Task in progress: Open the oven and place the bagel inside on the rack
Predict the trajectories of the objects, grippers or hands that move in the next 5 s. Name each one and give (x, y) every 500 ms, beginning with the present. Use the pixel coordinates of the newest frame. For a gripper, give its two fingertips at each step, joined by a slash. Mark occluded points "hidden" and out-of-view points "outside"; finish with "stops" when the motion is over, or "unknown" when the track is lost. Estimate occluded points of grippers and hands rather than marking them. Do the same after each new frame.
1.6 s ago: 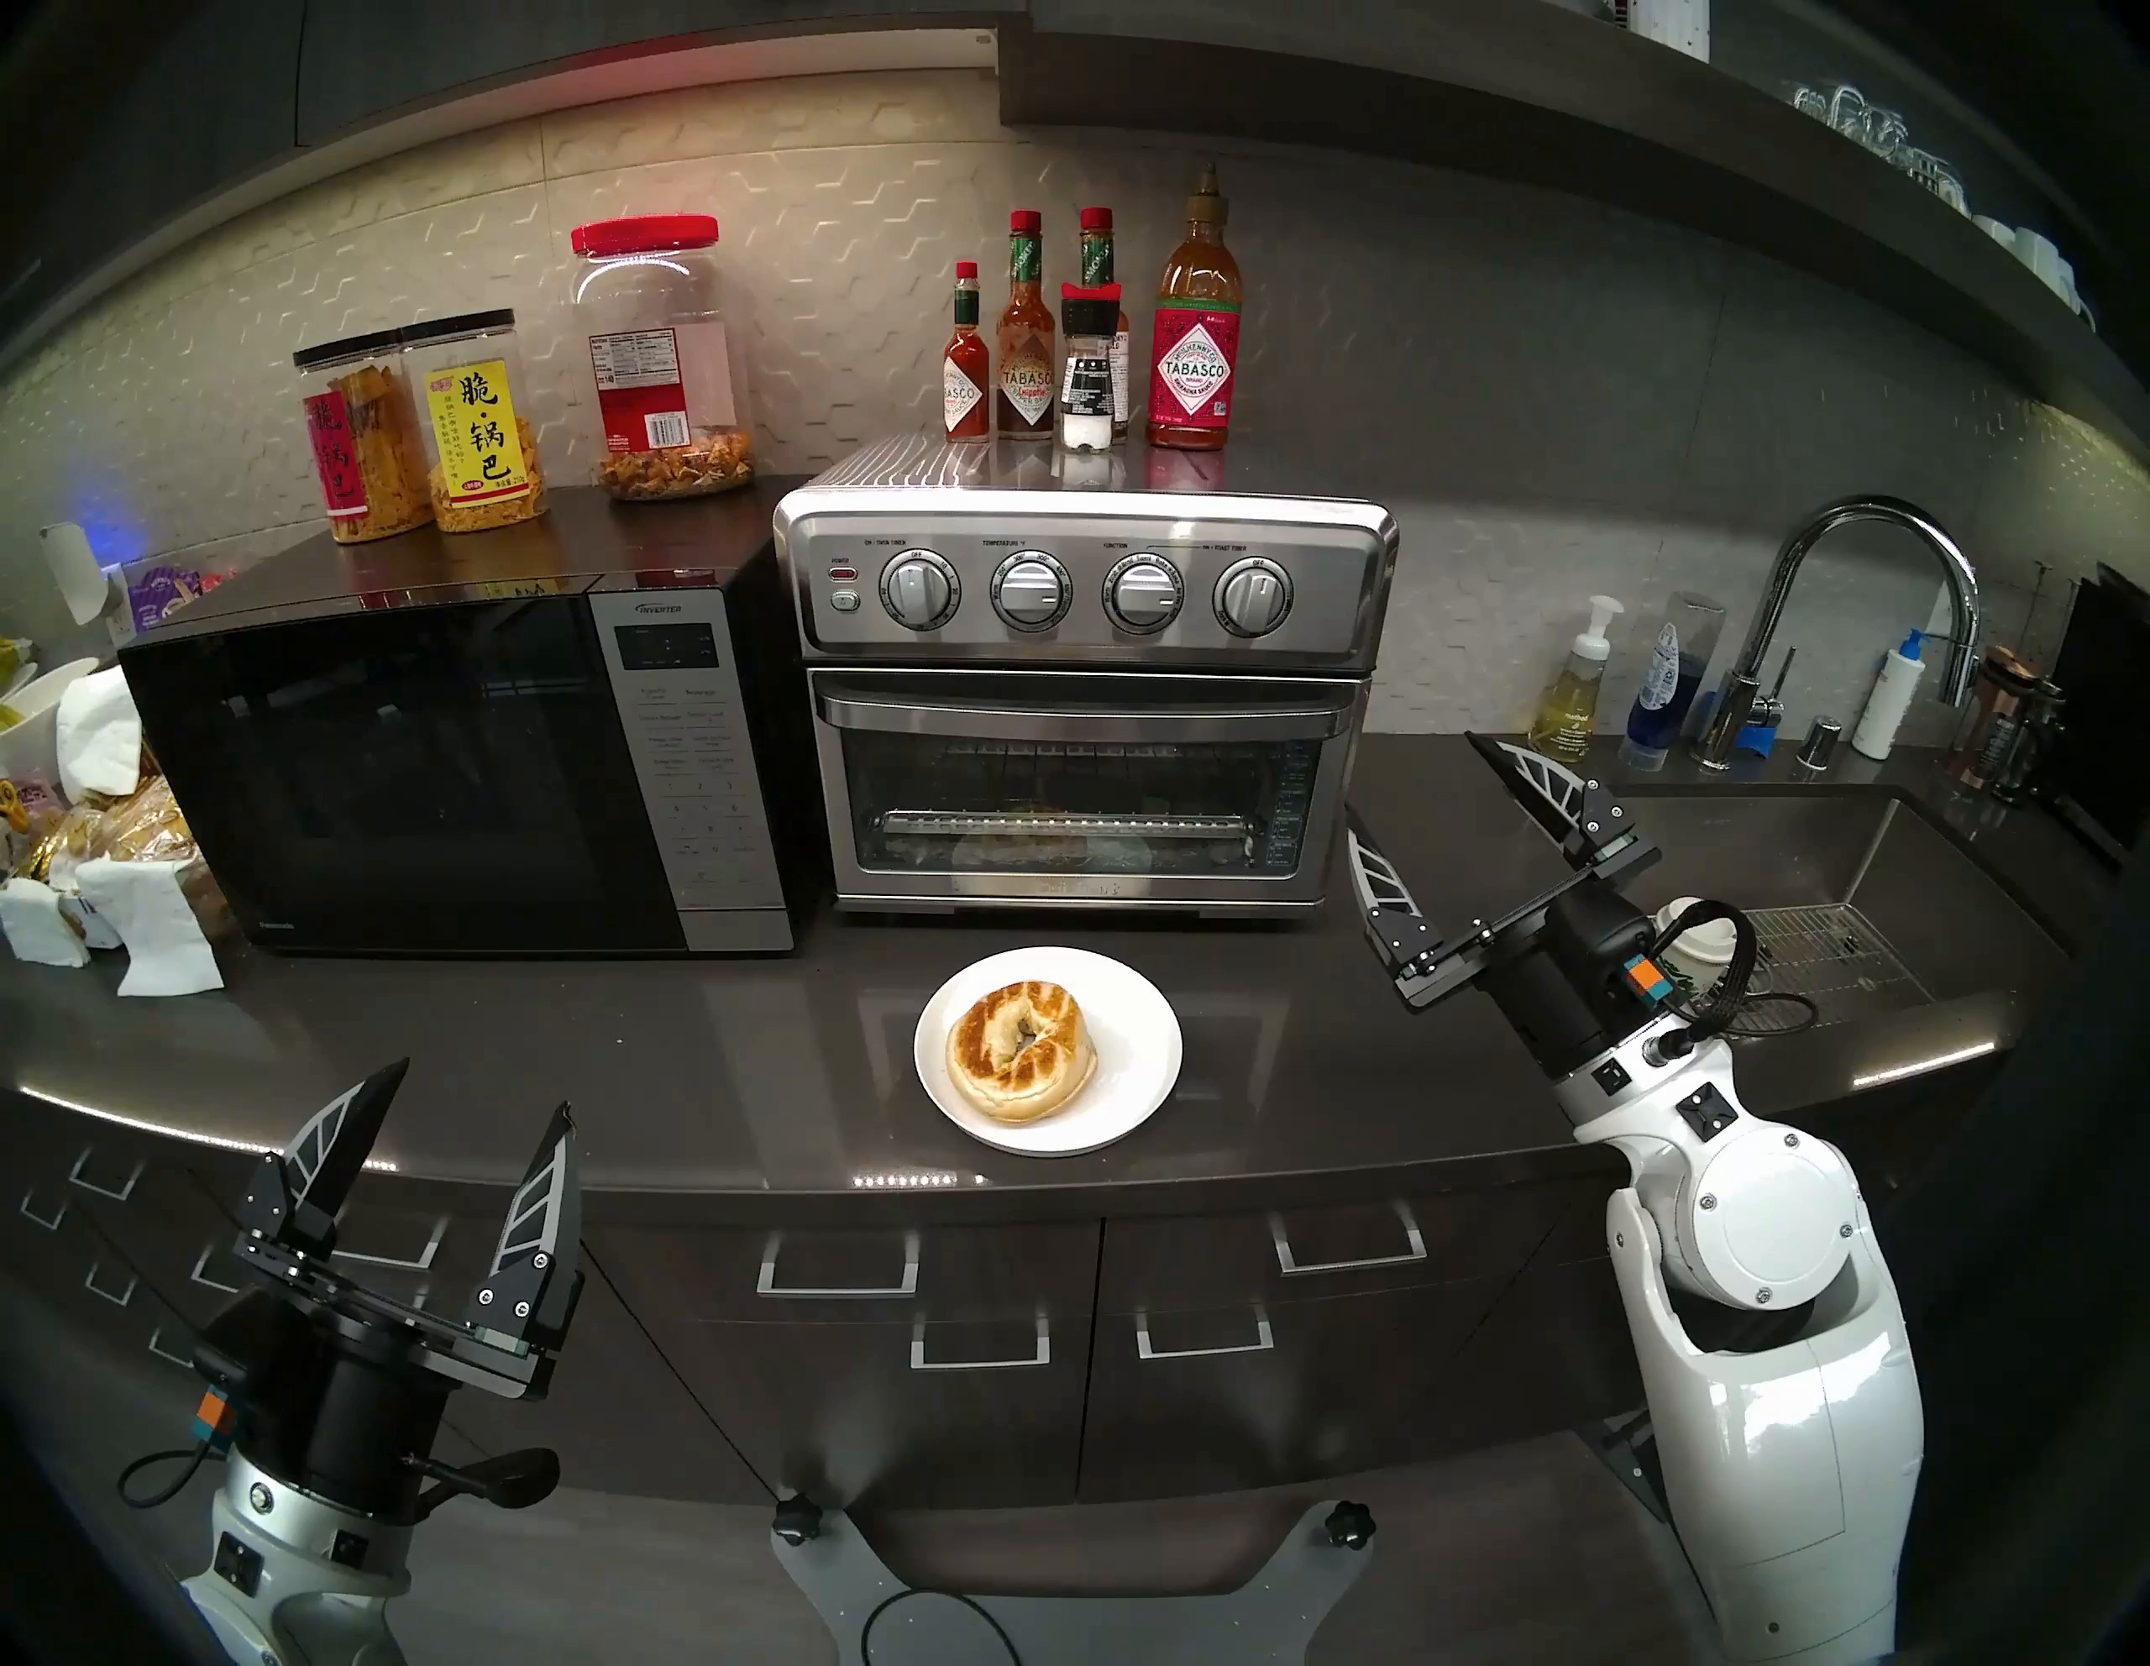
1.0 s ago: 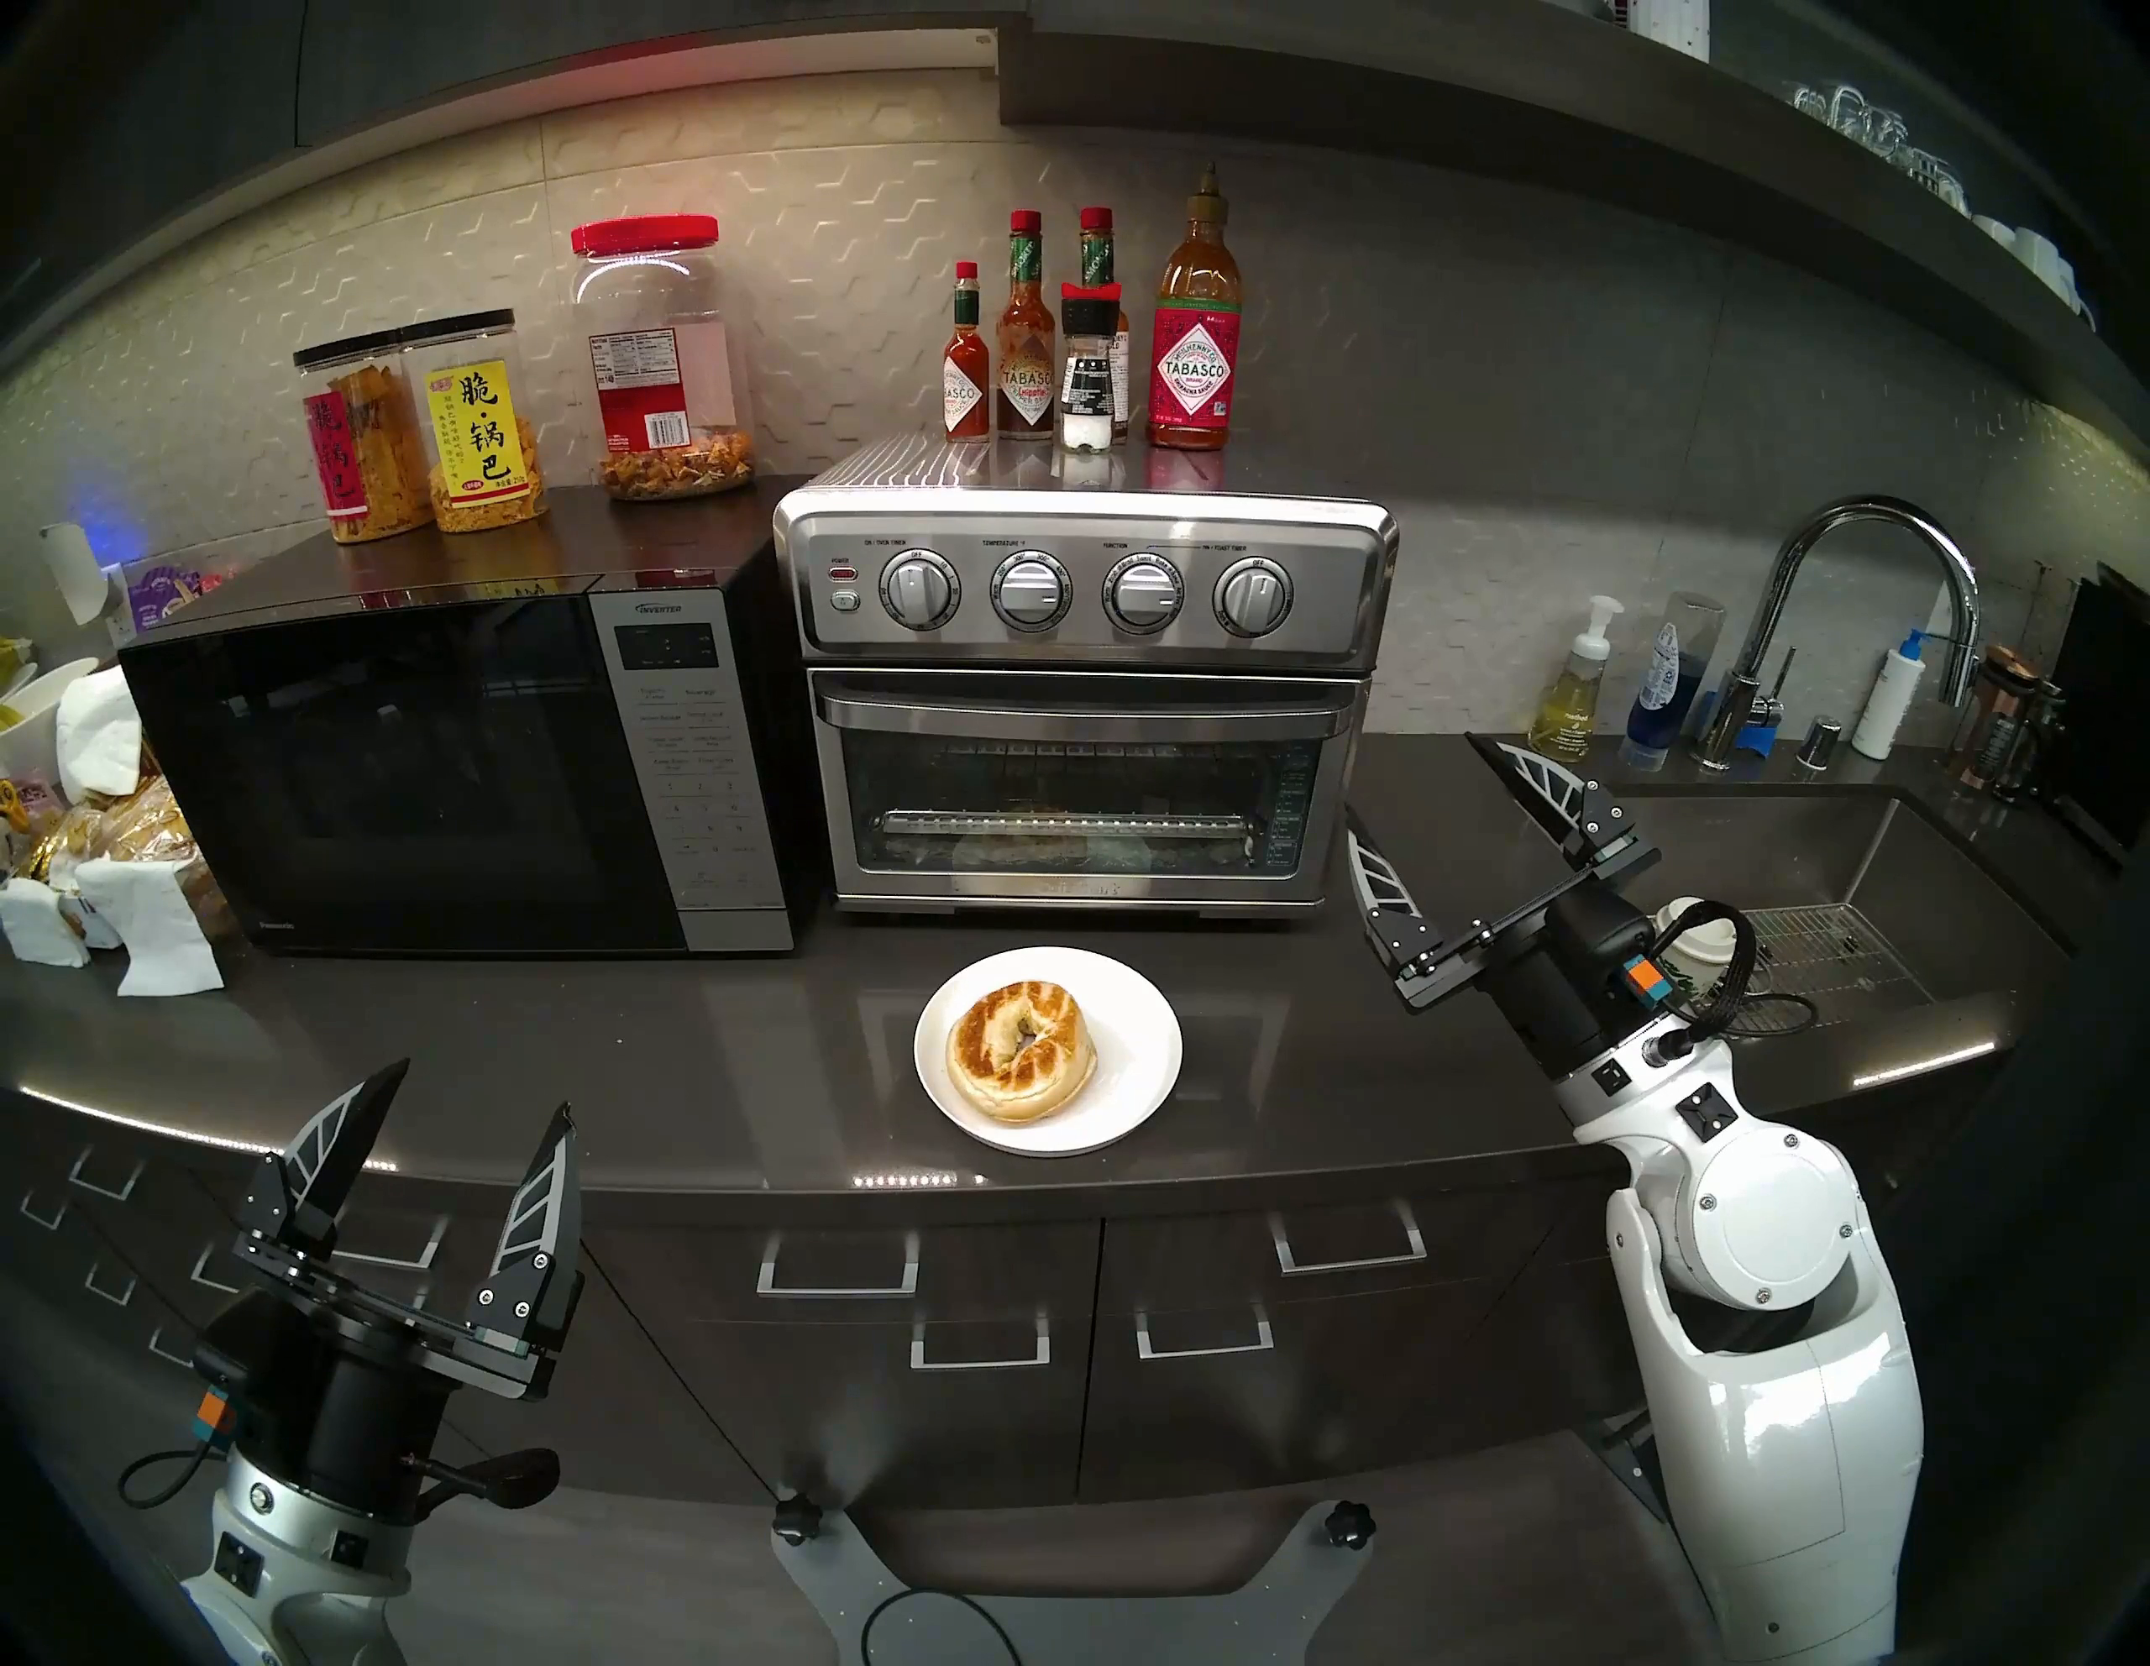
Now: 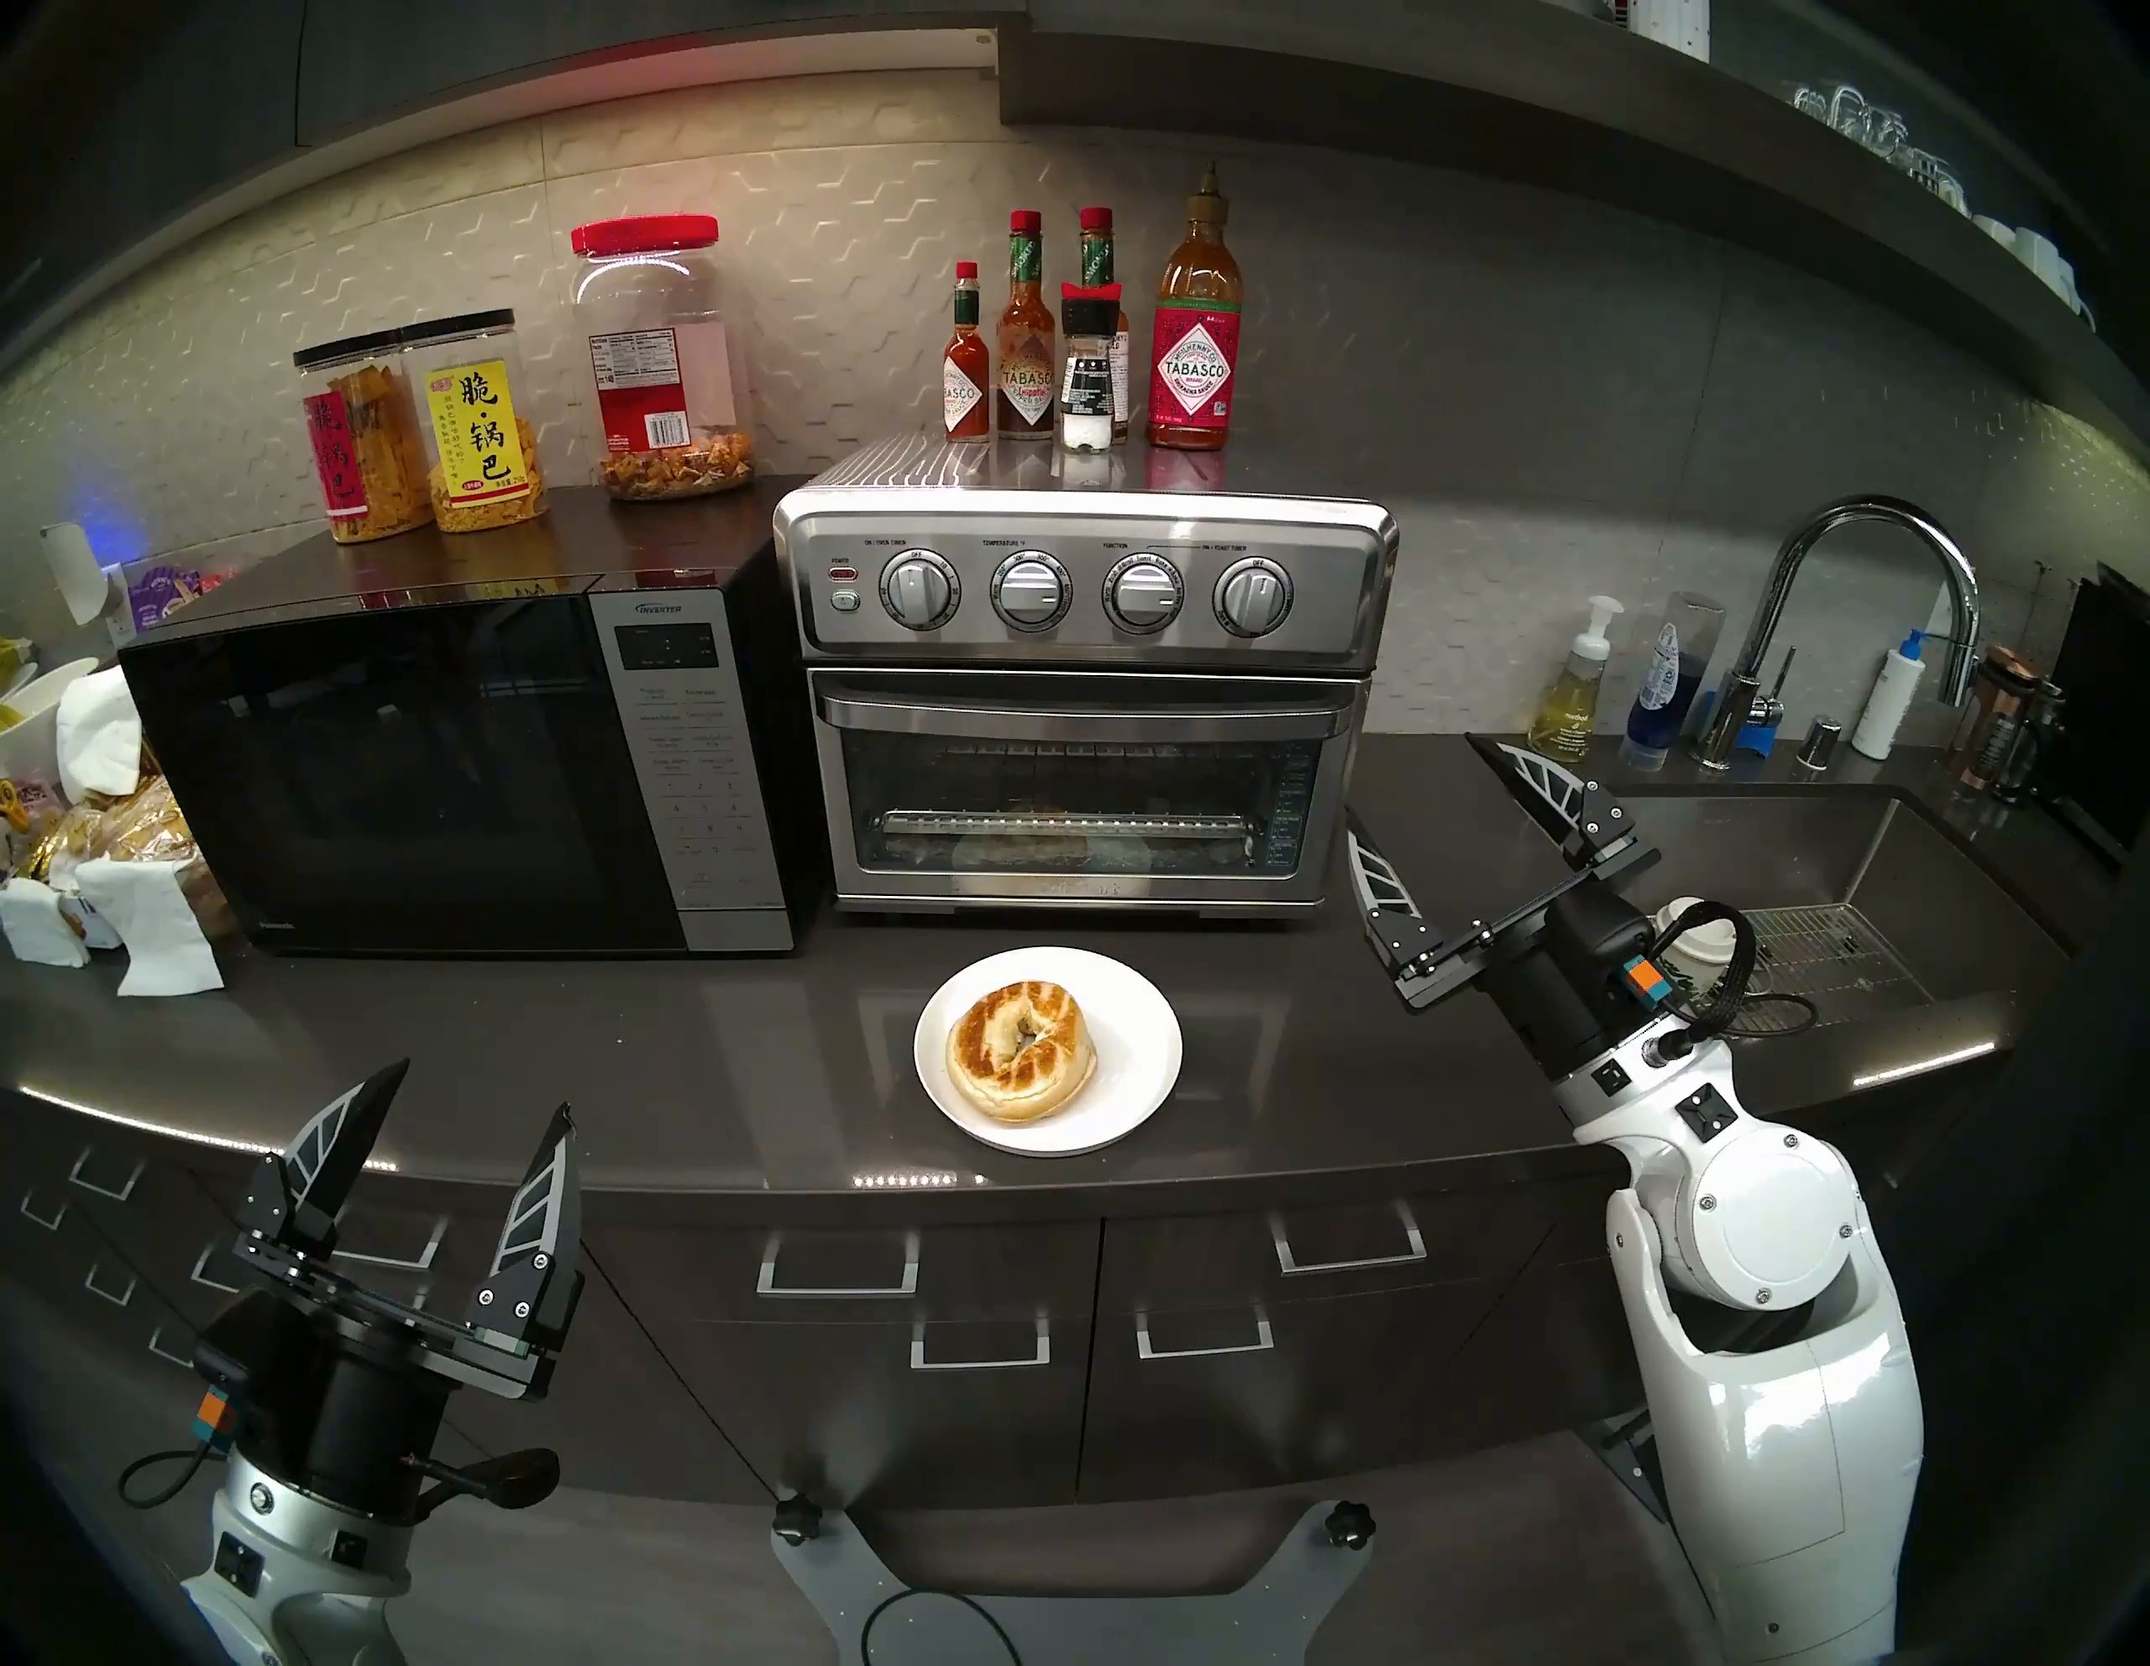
robot's right gripper: (1473, 746)/(1354, 816) (1473, 746)/(1354, 816) (1473, 746)/(1354, 816) (1473, 746)/(1354, 816) (1473, 747)/(1354, 816) (1473, 747)/(1354, 816) (1473, 747)/(1354, 816) (1487, 750)/(1367, 821) (1494, 814)/(1377, 897) (1460, 898)/(1360, 993) (1440, 941)/(1355, 1046)

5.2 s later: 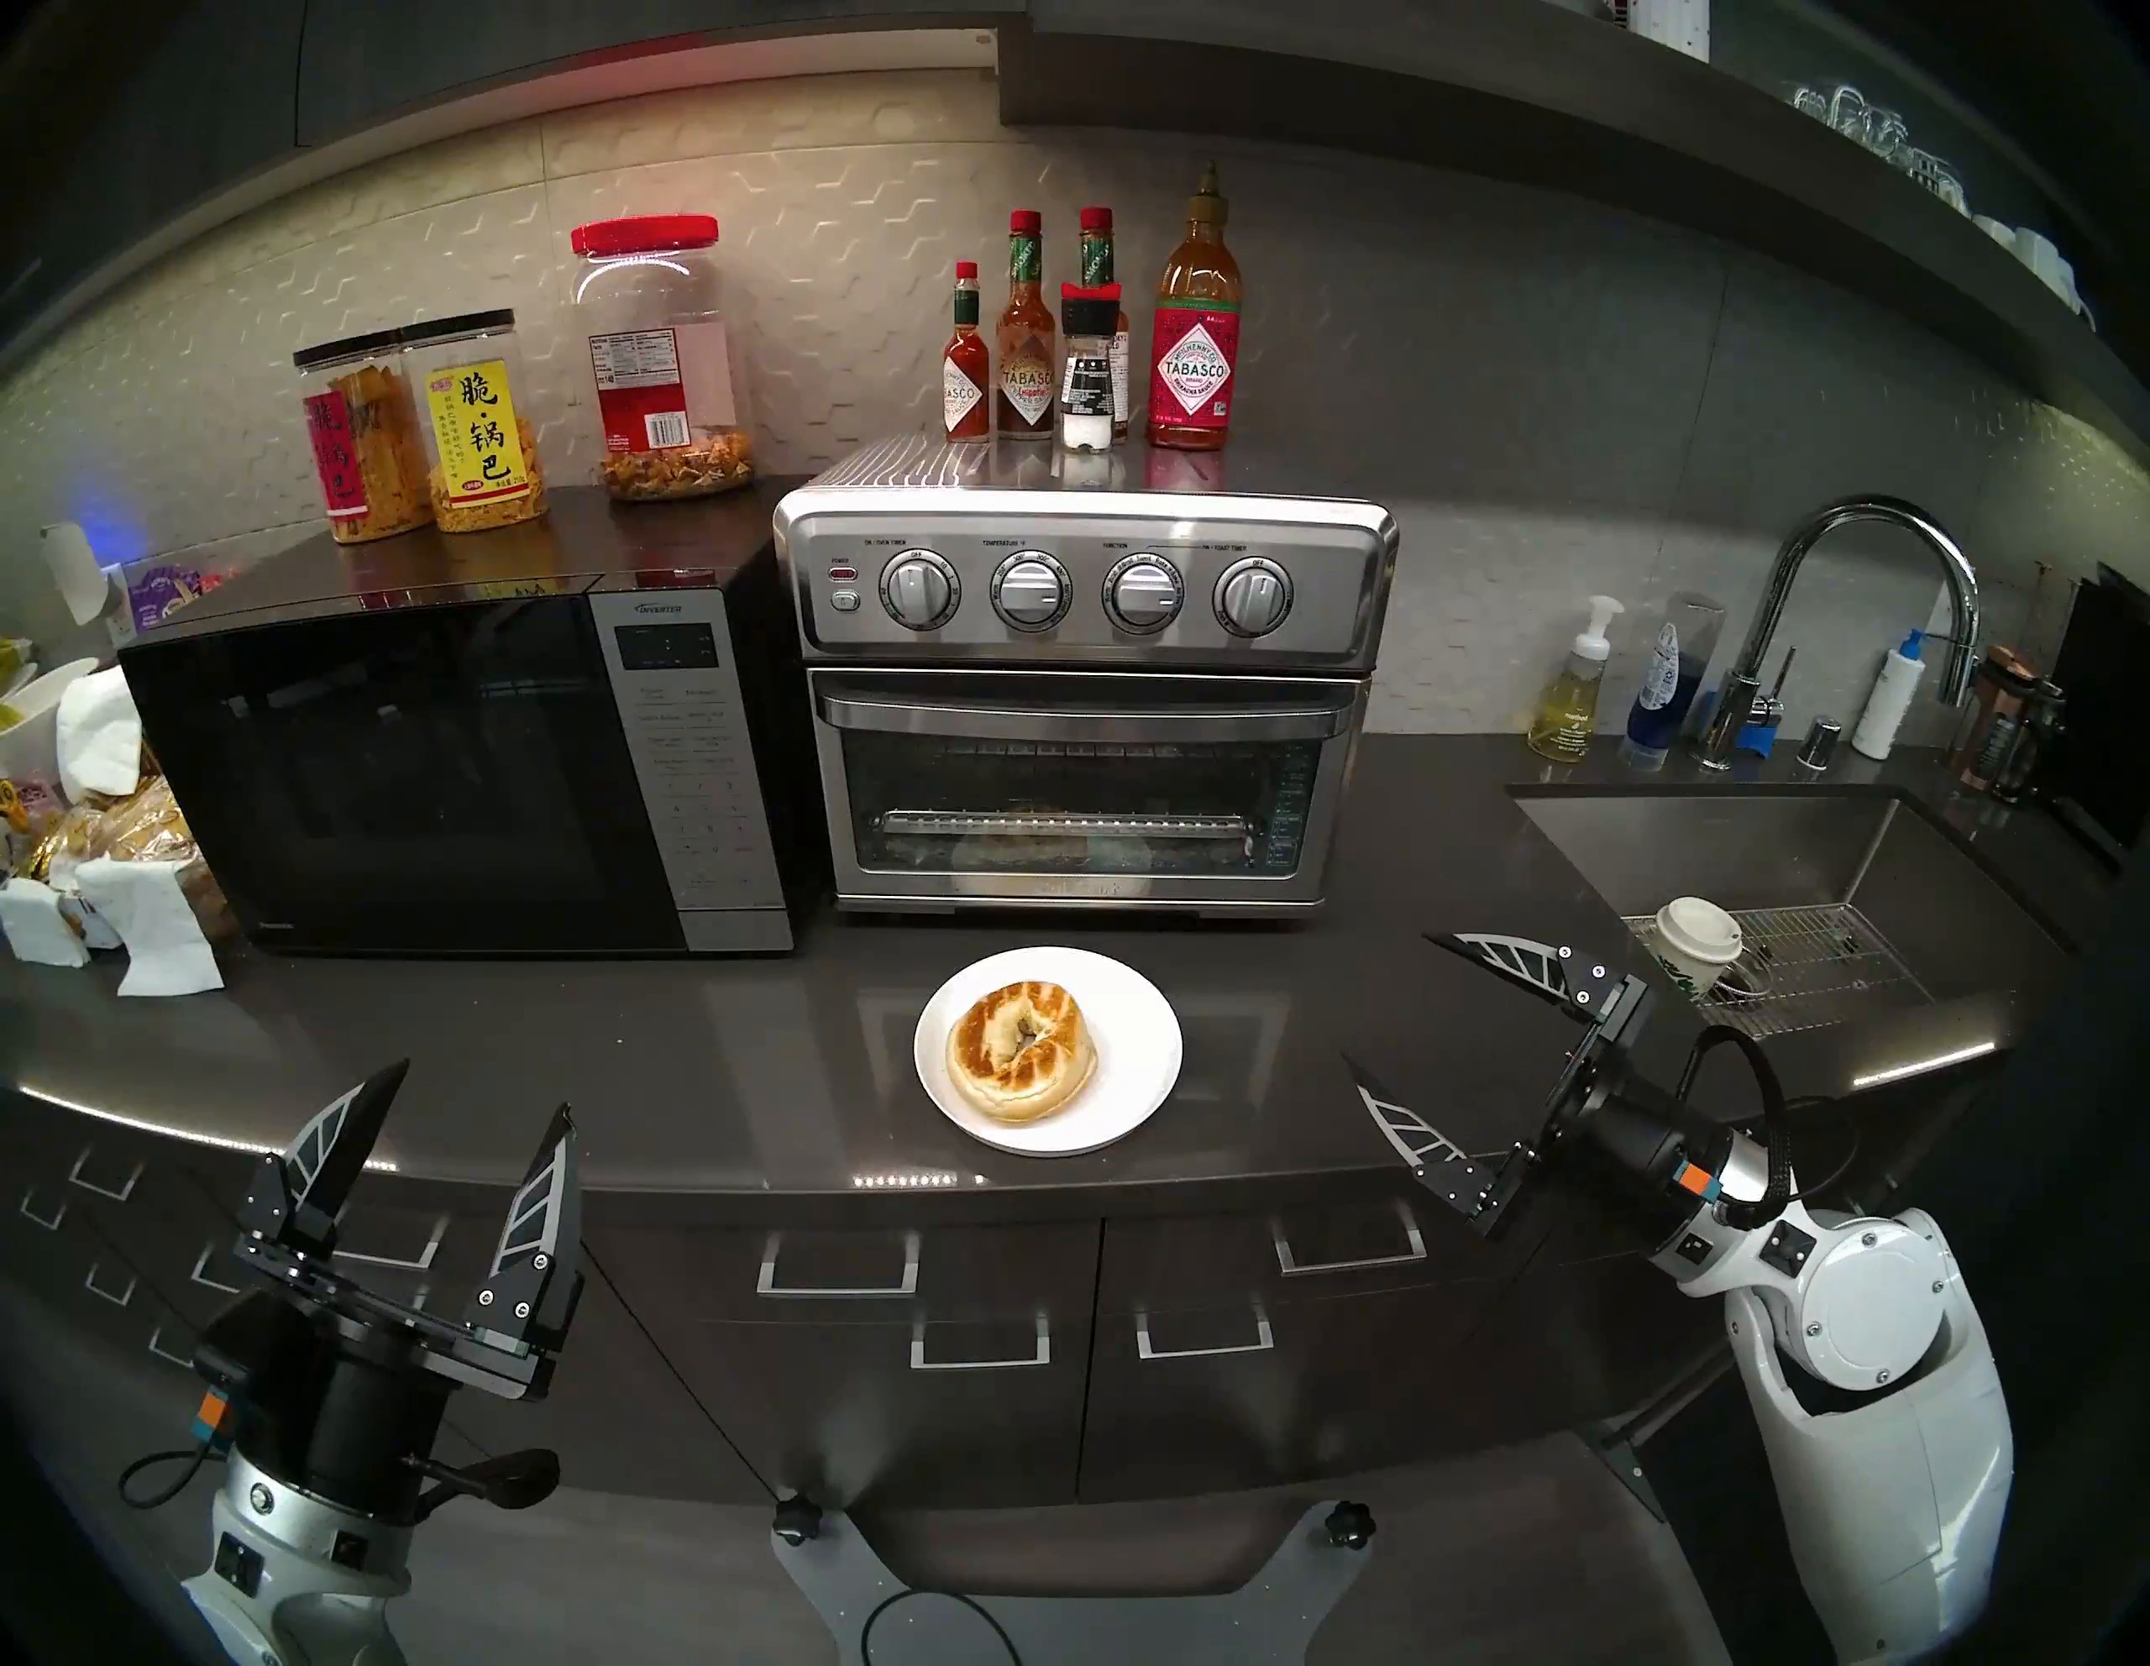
robot's right gripper: (1433, 941)/(1353, 1057) (1384, 967)/(1321, 1098) (1326, 962)/(1279, 1097) (1279, 967)/(1244, 1100) (1272, 944)/(1252, 1081) (1216, 981)/(1232, 1117) (1130, 970)/(1169, 1089) (1129, 953)/(1183, 1054) (1097, 935)/(1158, 1027) (1077, 916)/(1137, 1012) (1073, 933)/(1148, 1009)

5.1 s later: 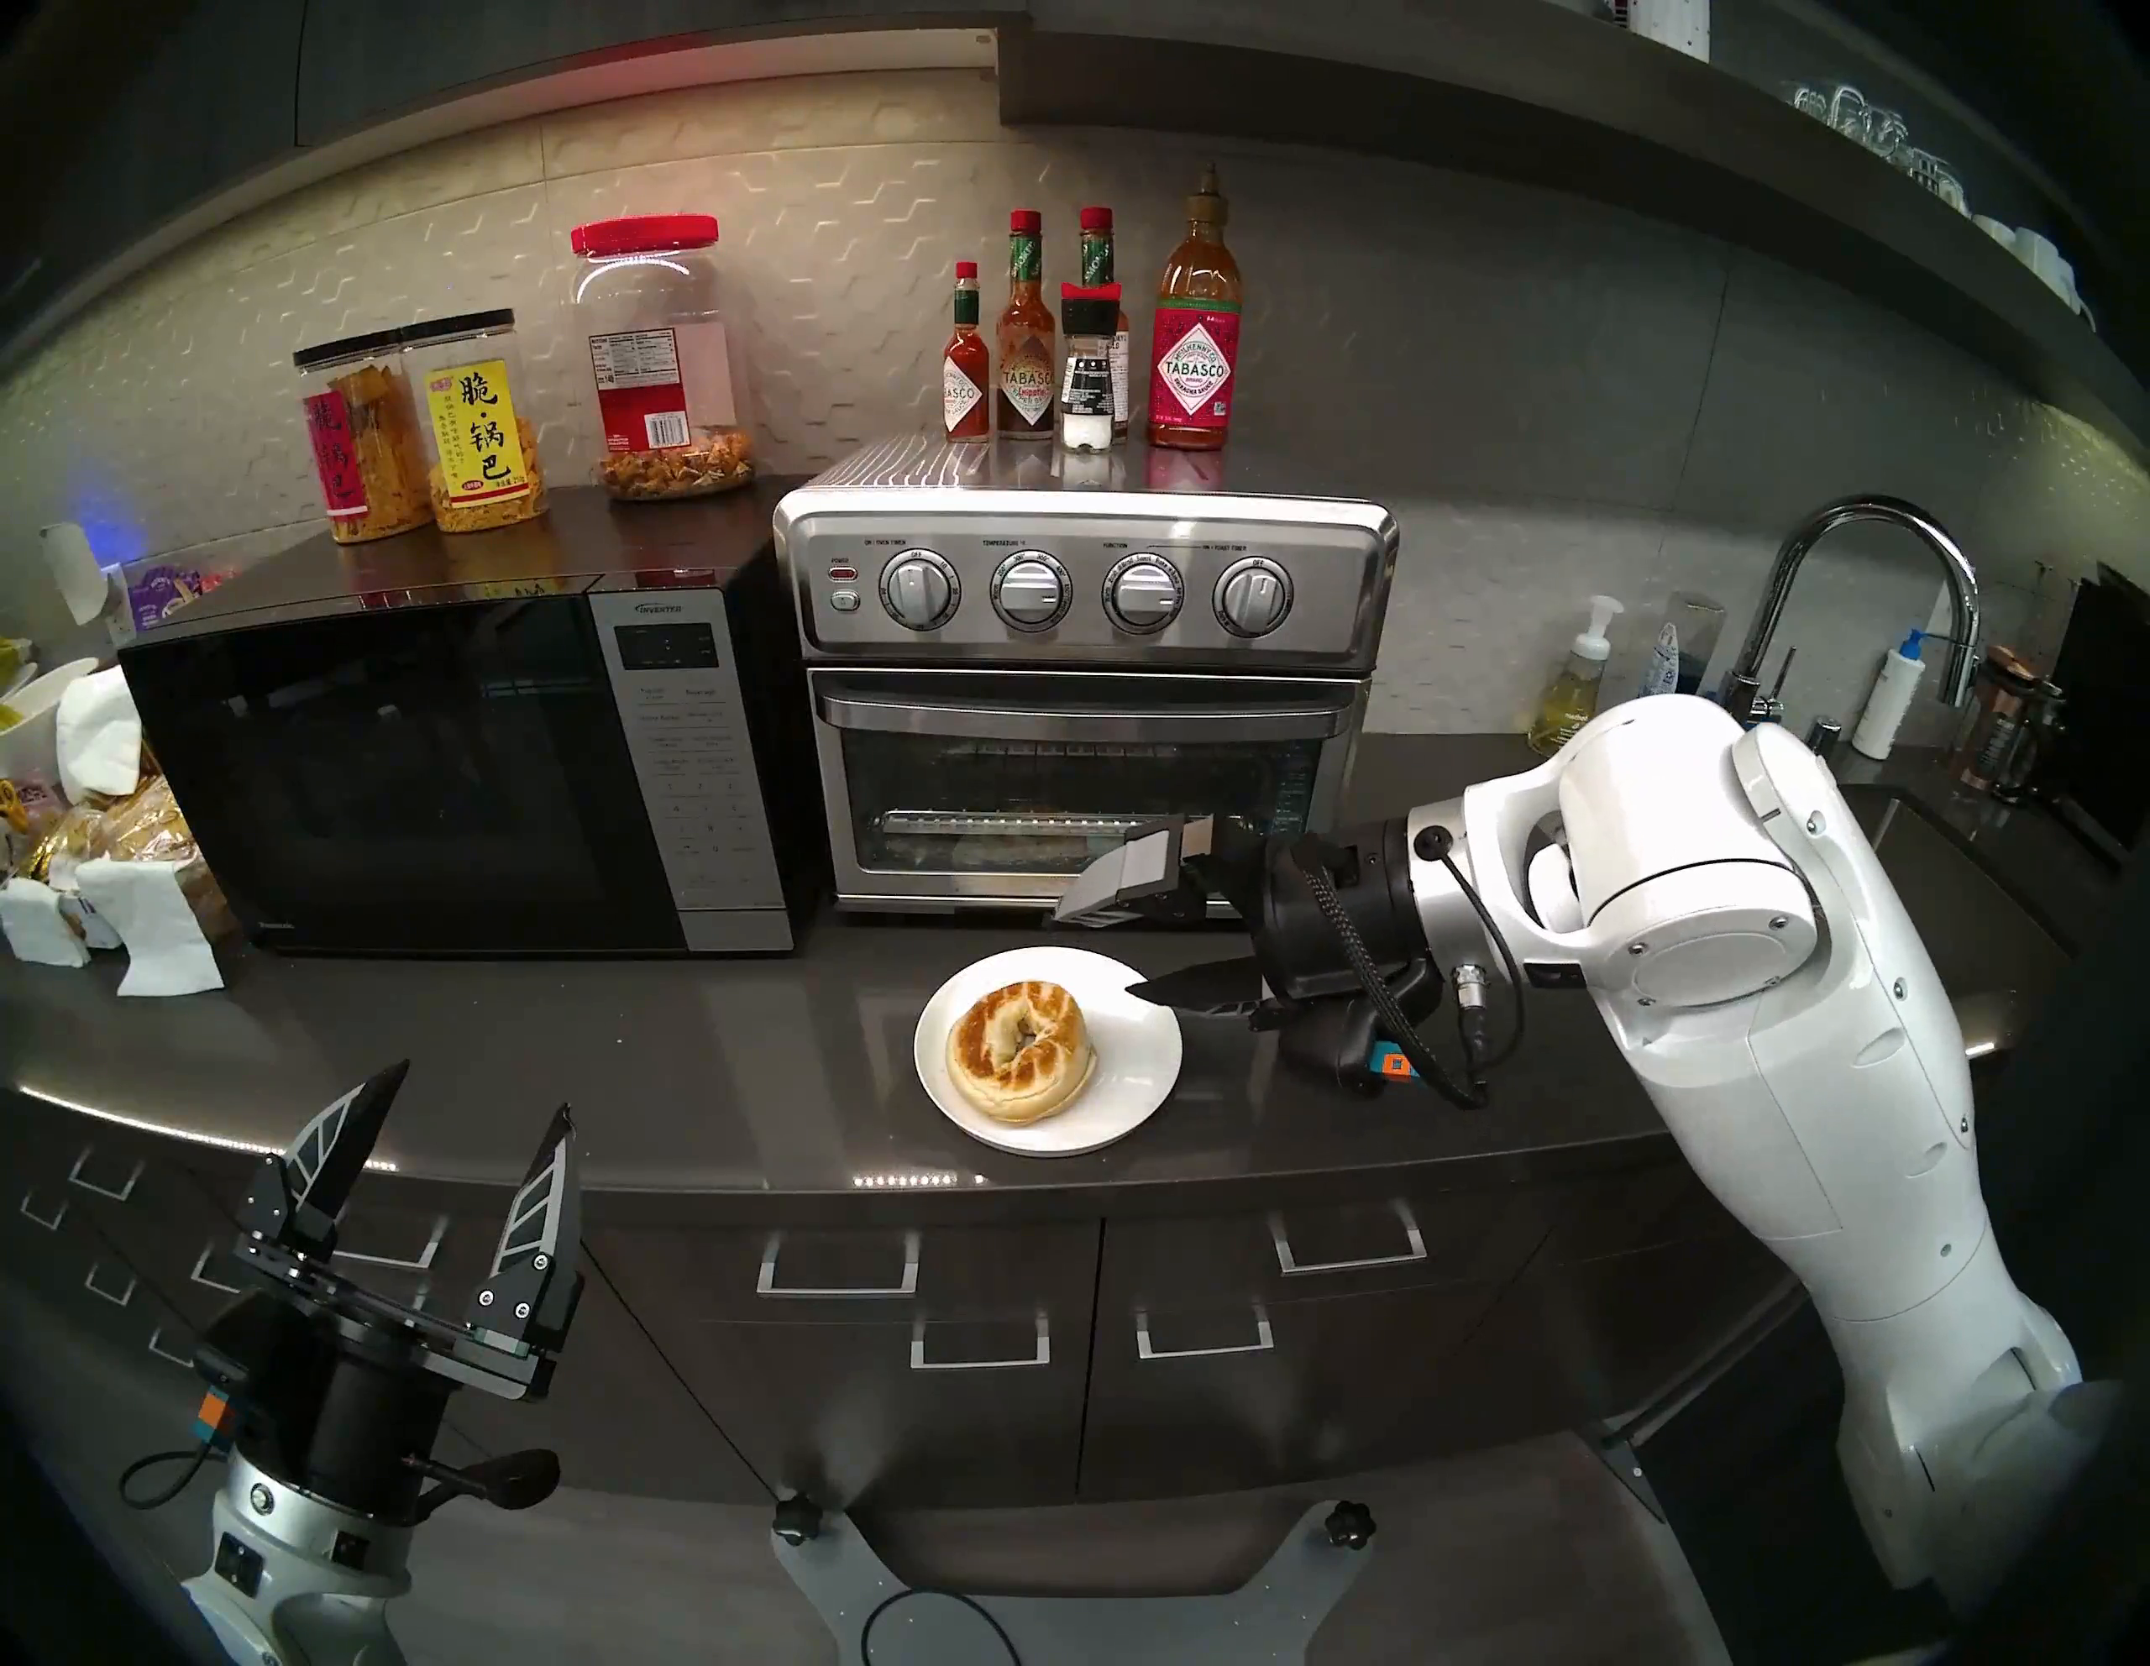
robot's right gripper: (1064, 917)/(1143, 986) (1028, 986)/(1128, 1001) (1112, 1034)/(1208, 1034) (1150, 1051)/(1245, 1045) (1157, 1057)/(1254, 1051) (1134, 1066)/(1228, 1059) (1135, 1080)/(1214, 1073) (1146, 1070)/(1221, 1065) (1143, 1055)/(1213, 1052) (1146, 1041)/(1190, 1040) (1147, 1040)/(1179, 1040)

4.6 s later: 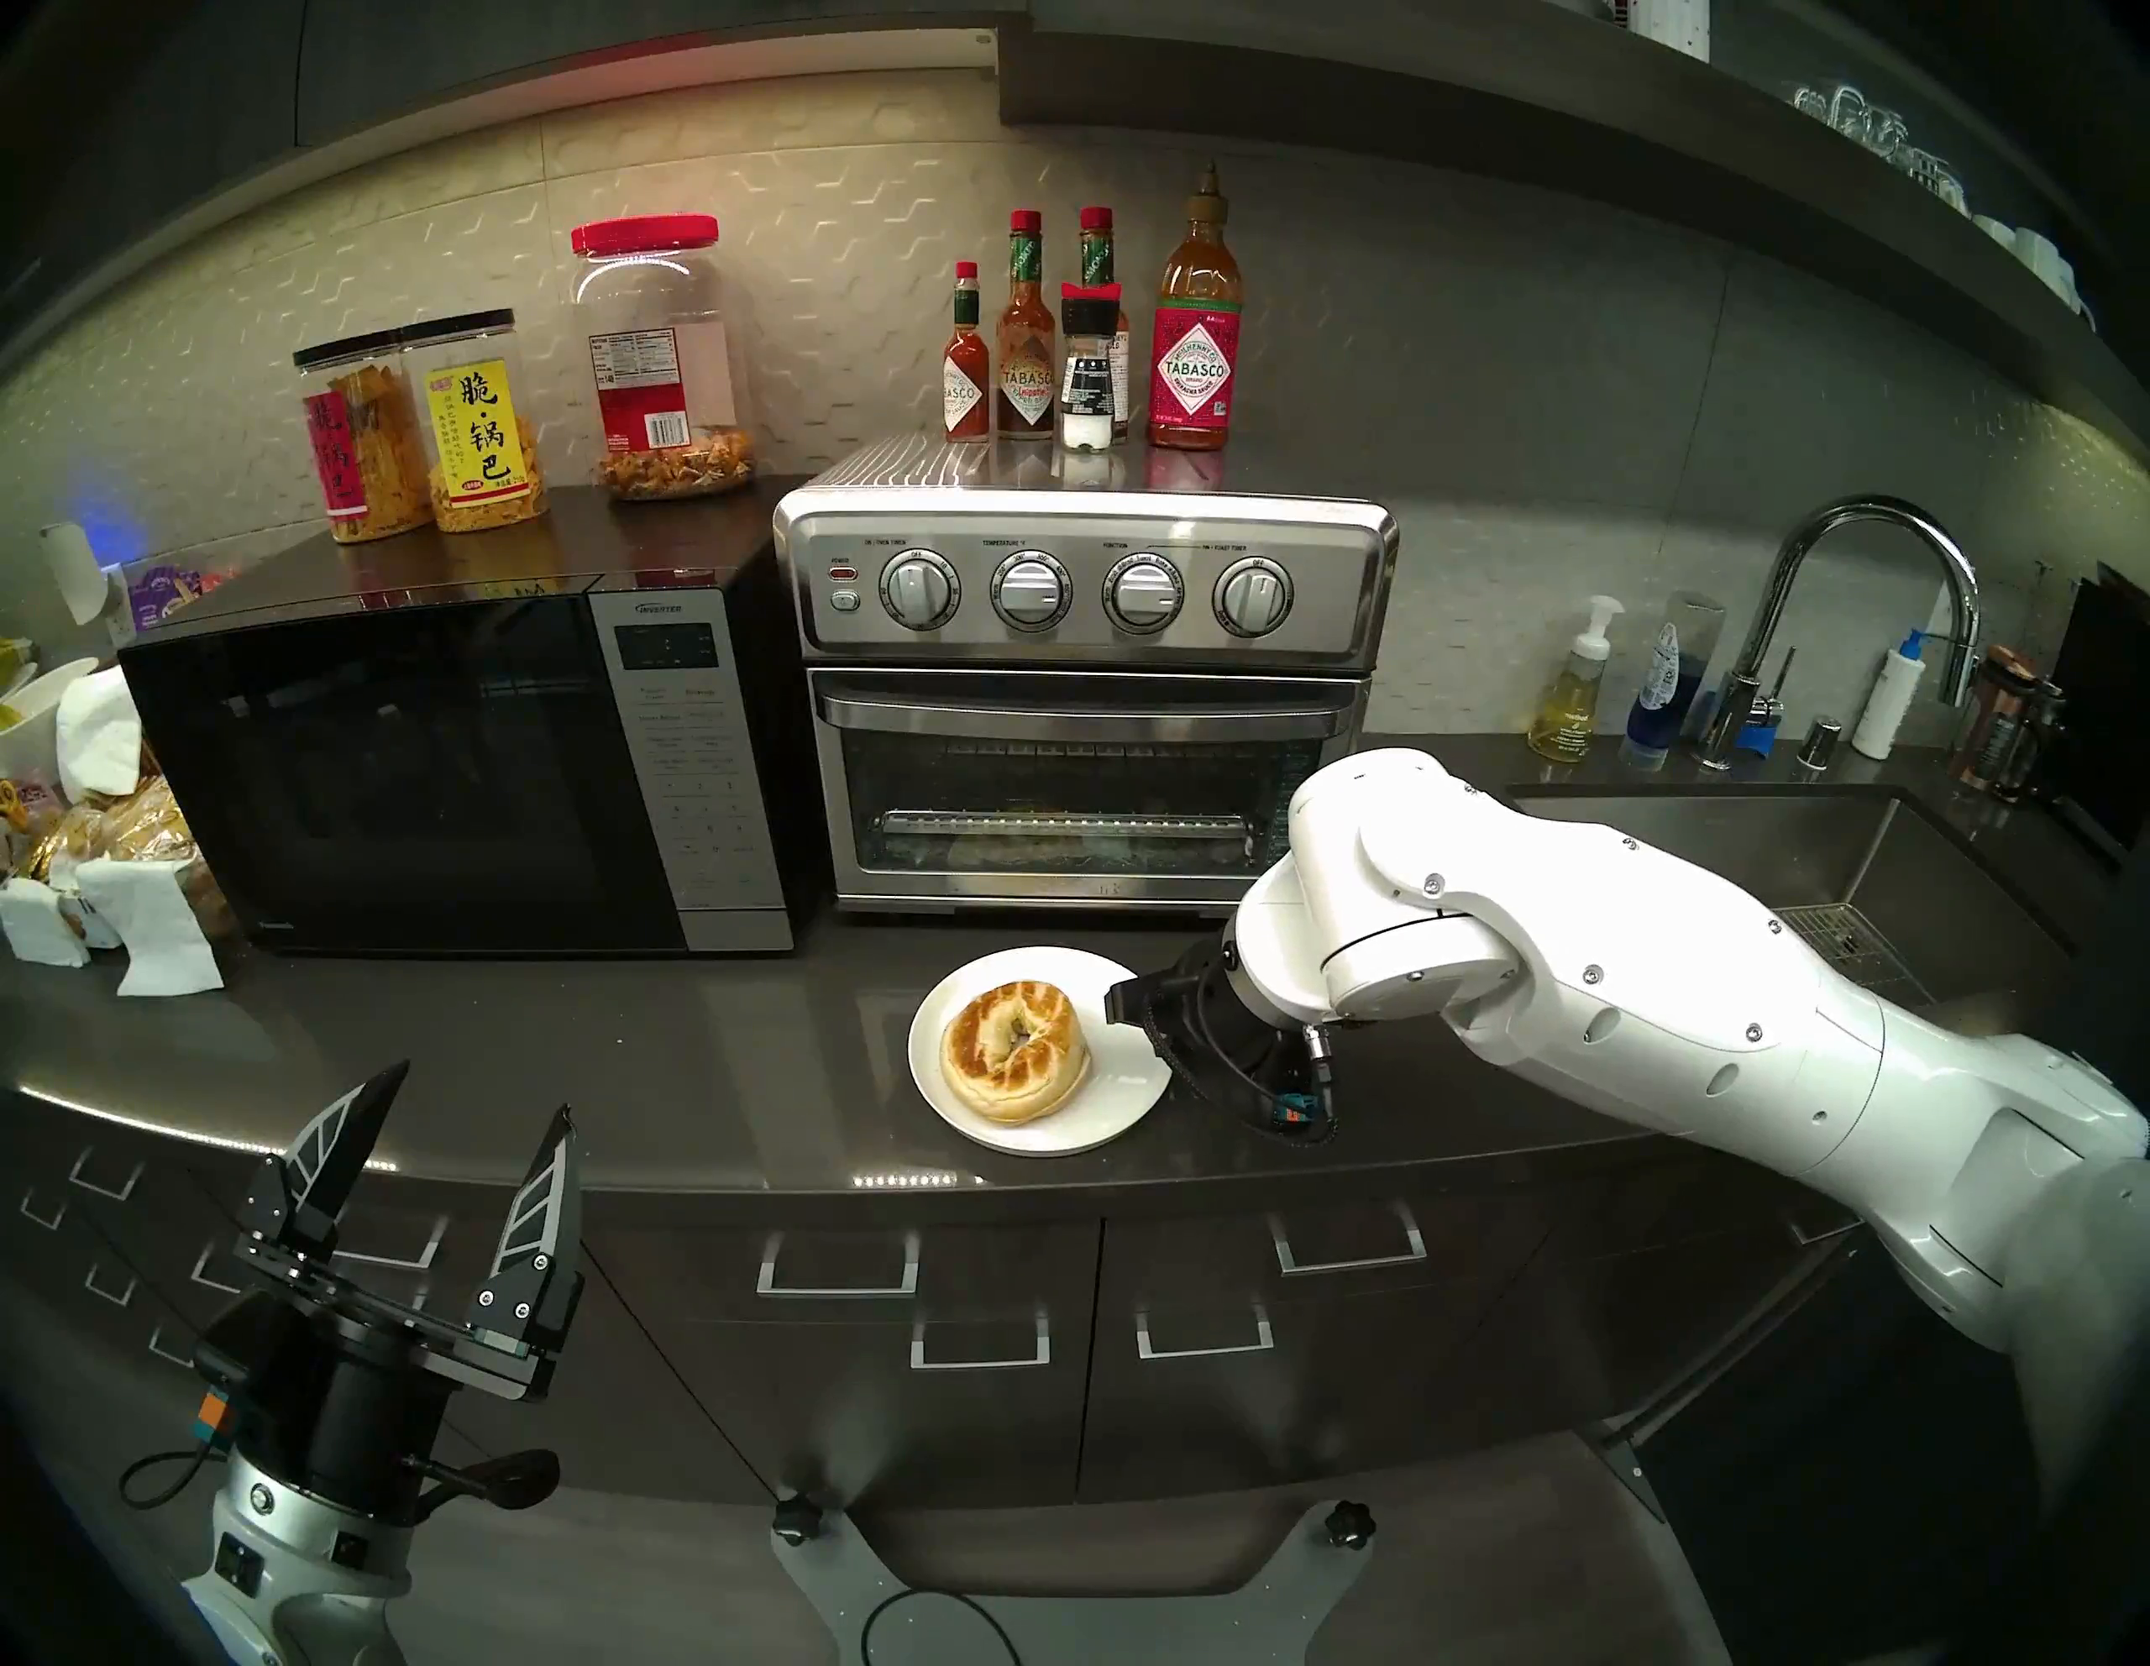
white plate: (1041, 1048) (1048, 1048) (1055, 1048) (1087, 1038) (1137, 1022) (1197, 1009) (1263, 995) (1320, 979) (1378, 964) (1425, 955) (1449, 954)
golden bagel: (1015, 1048) (1024, 1049) (1034, 1051) (1067, 1041) (1117, 1026) (1178, 1011) (1246, 995) (1303, 981) (1361, 966) (1410, 957) (1435, 954)
robot's right gripper: (1149, 1041)/(1187, 1040) (1147, 1037)/(1177, 1036) (1168, 1024)/(1171, 1023) (1205, 1012)/(1208, 1012) (1251, 1002)/(1254, 1002) (1308, 988)/(1311, 989) (1367, 974)/(1371, 975) (1423, 963)/(1426, 963) (1477, 954)/(1480, 954) (1524, 949)/(1527, 949) (1557, 949)/(1560, 949)

